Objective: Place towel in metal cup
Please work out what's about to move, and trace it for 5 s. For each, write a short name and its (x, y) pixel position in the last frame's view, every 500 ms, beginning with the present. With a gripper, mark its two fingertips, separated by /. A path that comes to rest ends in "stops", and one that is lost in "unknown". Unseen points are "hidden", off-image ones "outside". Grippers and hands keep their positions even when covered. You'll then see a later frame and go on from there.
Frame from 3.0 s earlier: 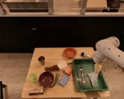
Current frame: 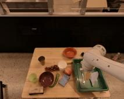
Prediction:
grey towel: (93, 78) (93, 78) (93, 78) (93, 78) (93, 78) (93, 78) (93, 77) (93, 77) (92, 76) (92, 75) (92, 74)
robot's right gripper: (86, 77)/(82, 62) (82, 78)/(78, 63) (89, 76)/(84, 62) (91, 75)/(85, 62) (93, 75)/(88, 62) (95, 76)/(89, 64) (95, 79)/(90, 66) (96, 82)/(90, 69) (96, 84)/(90, 72) (95, 83)/(89, 72) (94, 81)/(90, 74)

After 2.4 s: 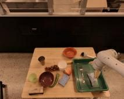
grey towel: (93, 78) (93, 77) (93, 77) (92, 76) (92, 75) (92, 75) (92, 74) (92, 73) (92, 73) (92, 72) (89, 71)
robot's right gripper: (94, 76)/(89, 63) (95, 78)/(90, 66) (96, 81)/(90, 68) (96, 84)/(90, 72) (95, 83)/(89, 72) (94, 82)/(90, 74) (94, 80)/(91, 76) (93, 76)/(92, 75) (93, 77)/(91, 72) (93, 74)/(91, 70) (88, 69)/(87, 68)

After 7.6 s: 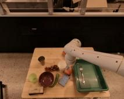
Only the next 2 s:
grey towel: (68, 67) (67, 67) (67, 67) (66, 65) (65, 64)
robot's right gripper: (71, 68)/(66, 63) (71, 69)/(64, 62) (68, 68)/(64, 64) (67, 67)/(63, 63) (65, 64)/(64, 63)

